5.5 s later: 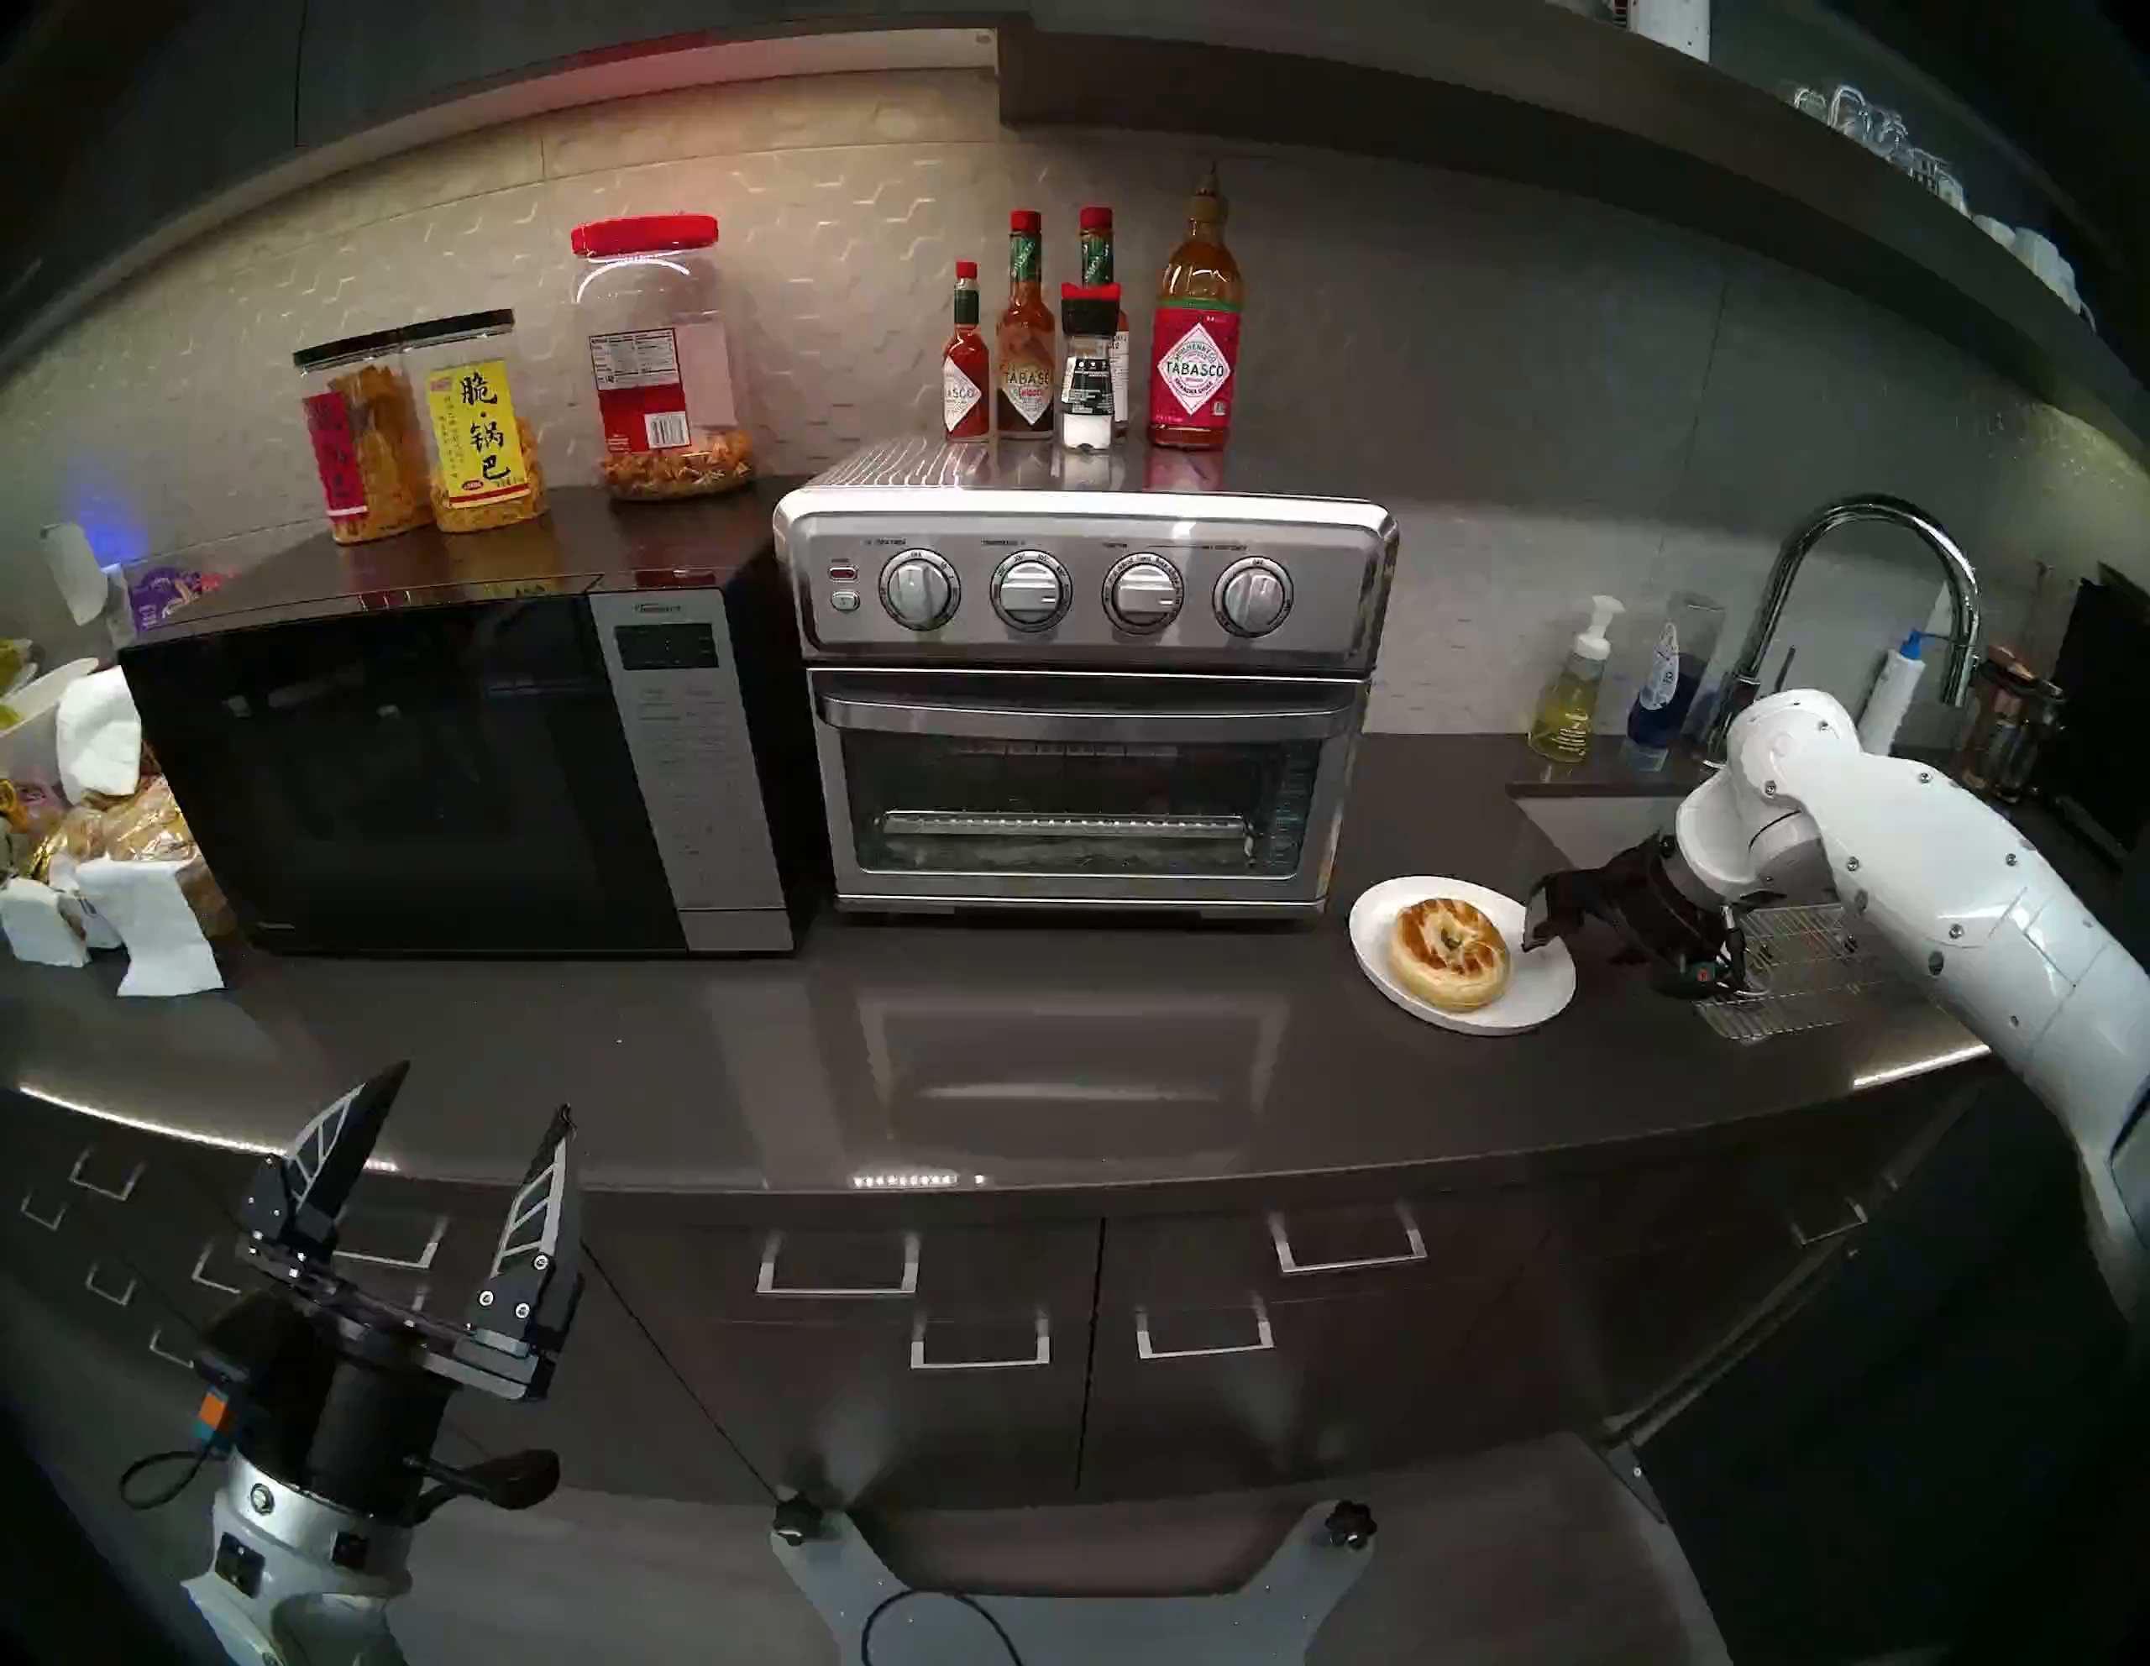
robot's right gripper: (1540, 940)/(1601, 950) (1545, 893)/(1626, 922) (1578, 848)/(1645, 897) (1566, 867)/(1616, 933) (1500, 874)/(1533, 956) (1439, 893)/(1453, 992) (1380, 905)/(1380, 1016) (1311, 886)/(1296, 1008) (1285, 852)/(1261, 967) (1237, 848)/(1222, 954) (1227, 762)/(1199, 871)

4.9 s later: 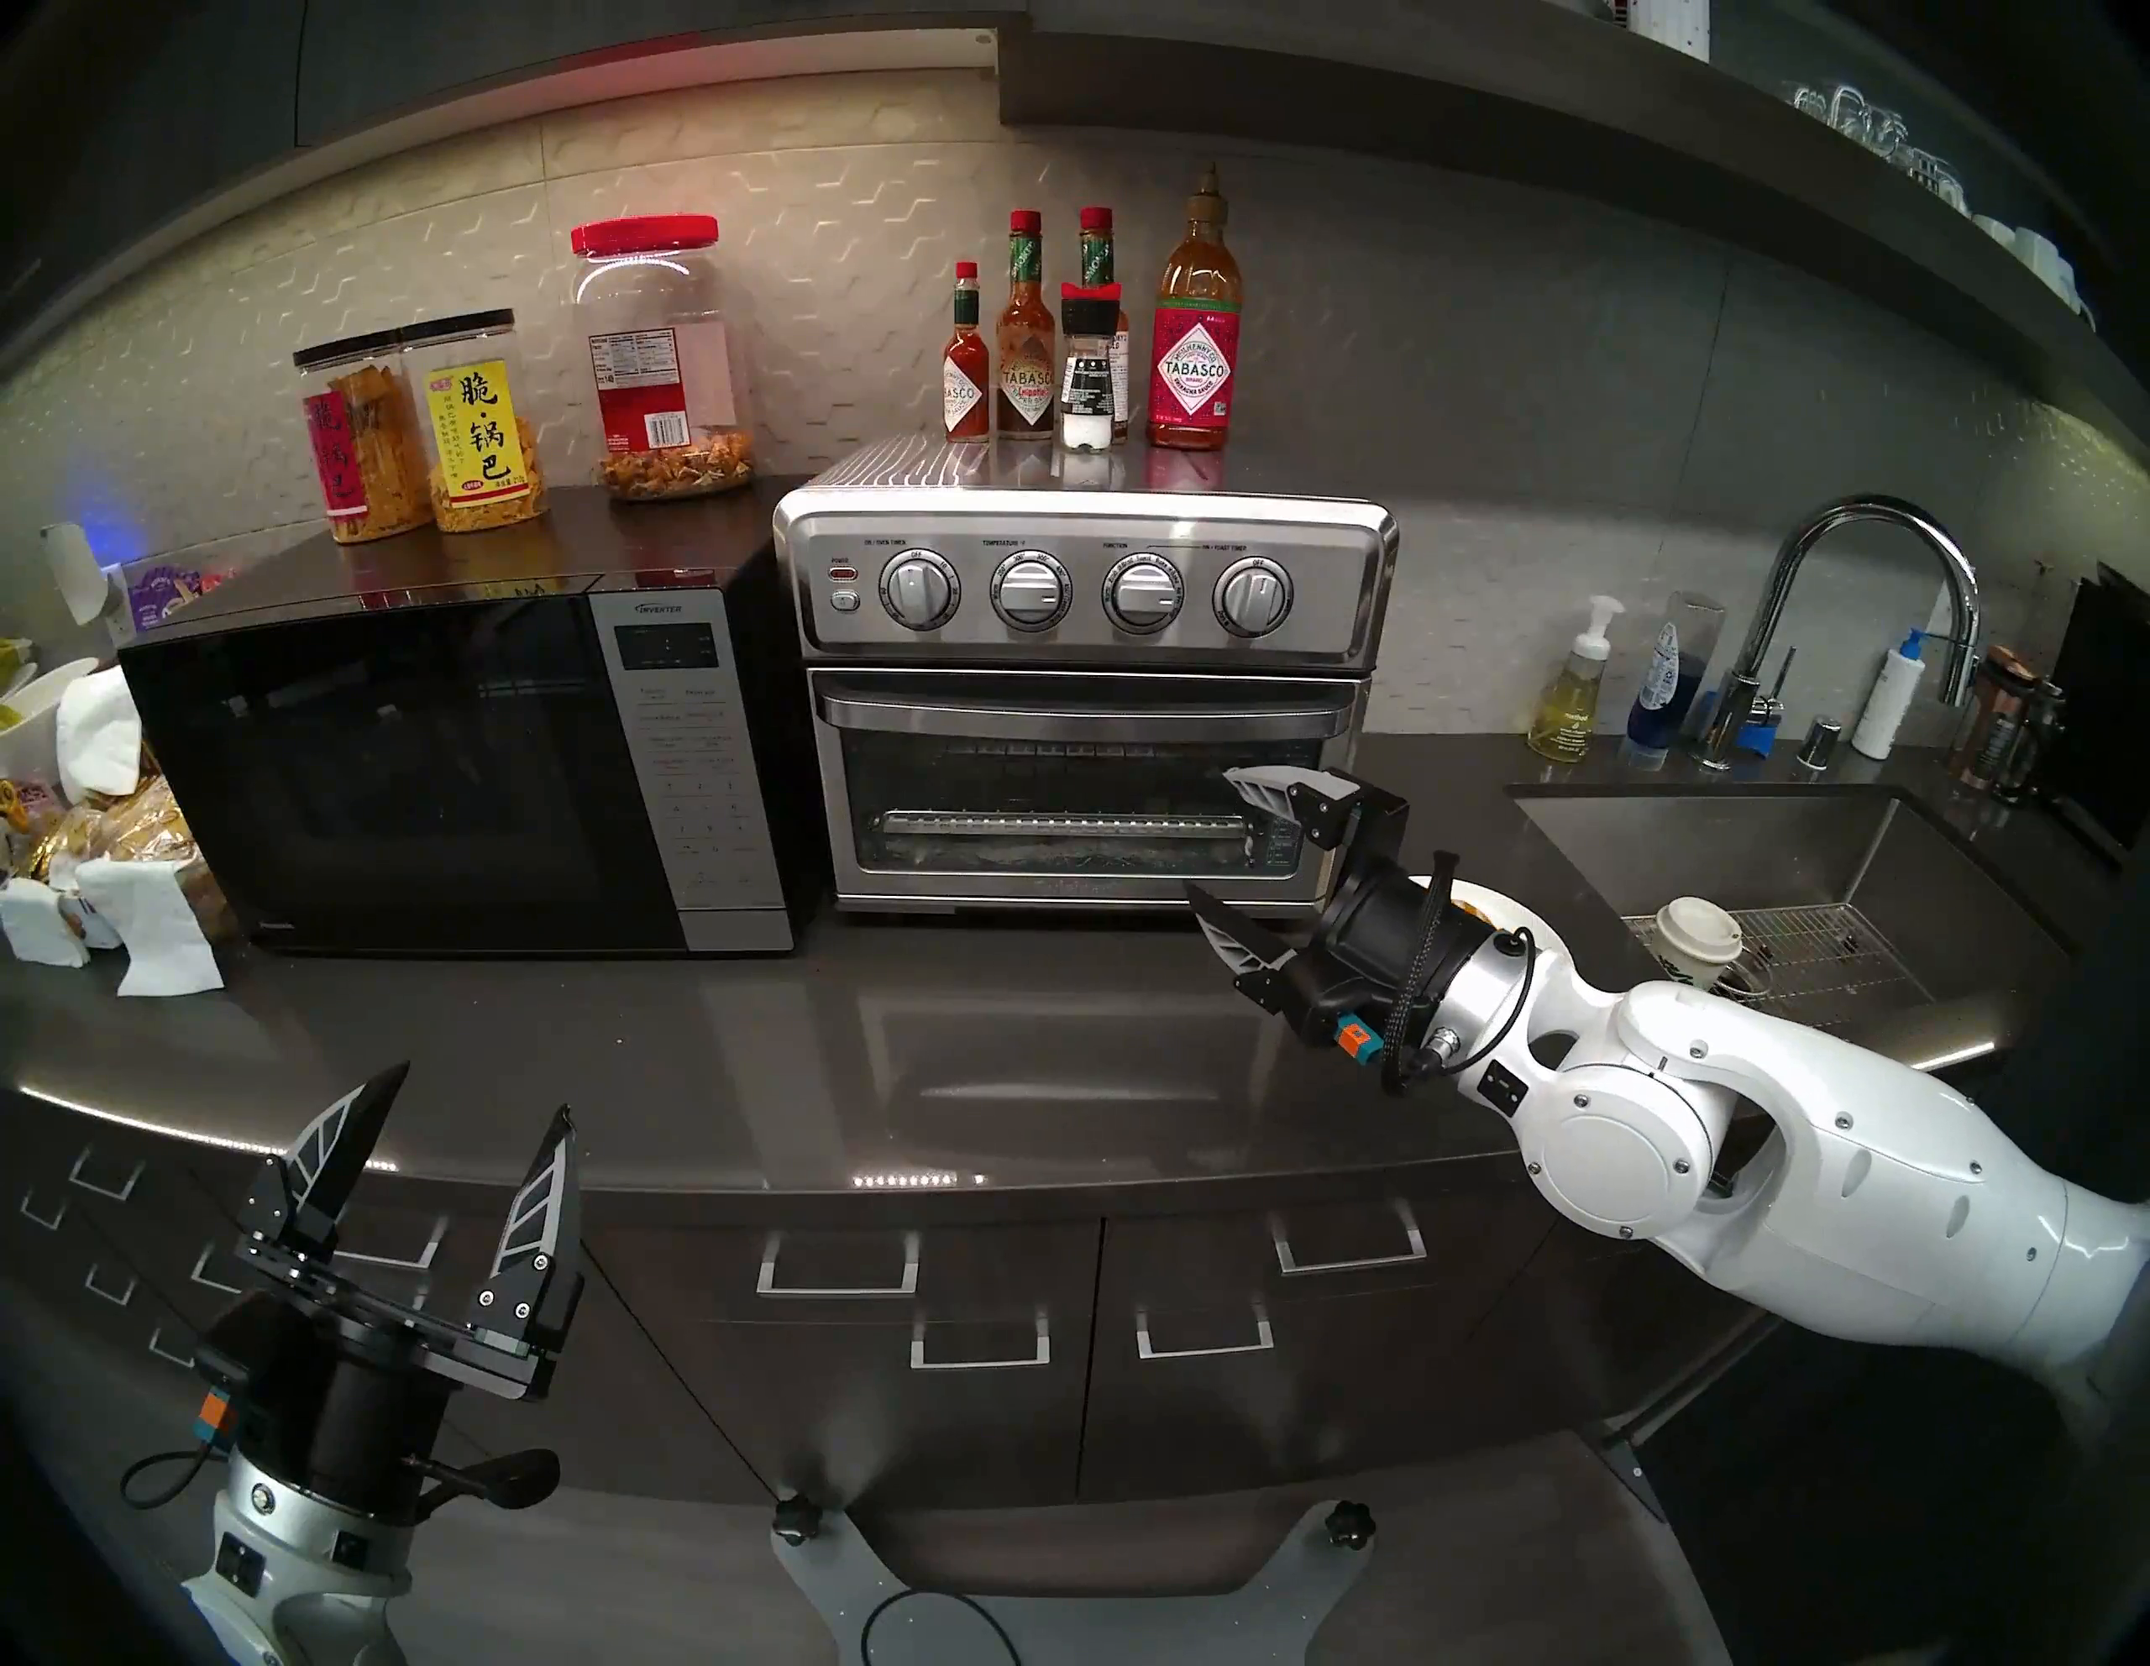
toaster oven glass door: (1085, 789) (1085, 789) (1085, 789) (1085, 789) (1085, 789) (1085, 789) (1085, 789) (1085, 794) (1083, 815) (1083, 889) (1085, 974)
robot's right gripper: (1222, 781)/(1197, 889) (1227, 753)/(1201, 860) (1205, 707)/(1176, 819) (1179, 705)/(1159, 814) (1168, 706)/(1168, 821) (1162, 701)/(1162, 814) (1153, 658)/(1152, 771) (1156, 729)/(1155, 750) (1158, 780)/(1157, 801) (1157, 892)/(1157, 911) (1177, 1068)/(1177, 1083)

